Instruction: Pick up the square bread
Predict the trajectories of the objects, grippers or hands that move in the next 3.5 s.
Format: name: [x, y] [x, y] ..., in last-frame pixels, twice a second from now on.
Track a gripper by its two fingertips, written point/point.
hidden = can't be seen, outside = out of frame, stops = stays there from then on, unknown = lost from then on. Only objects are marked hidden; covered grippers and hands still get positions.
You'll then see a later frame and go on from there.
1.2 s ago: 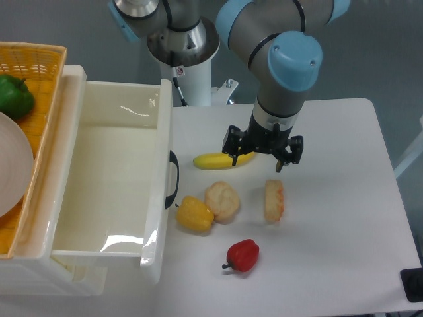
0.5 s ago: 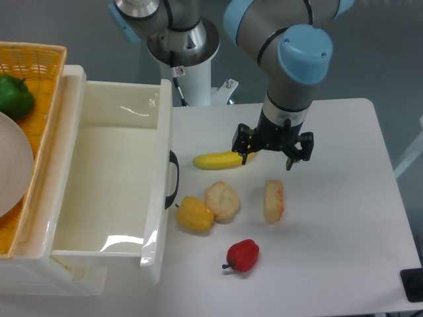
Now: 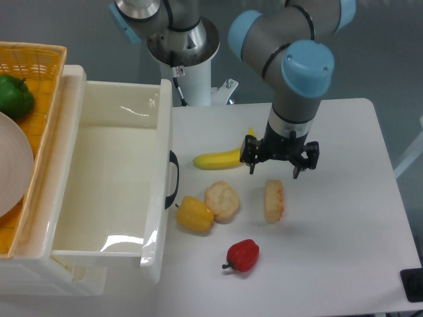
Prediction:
square bread slice: [274, 201] [274, 201] [274, 201] [274, 201] [274, 201] [276, 200] [279, 191] [278, 176]
gripper: [293, 176]/[253, 172] [300, 188]/[262, 185] [294, 196]/[258, 191] [291, 204]/[257, 197] [289, 206]/[256, 199] [278, 205]/[272, 204] [285, 203]/[283, 202] [279, 174]/[276, 173]

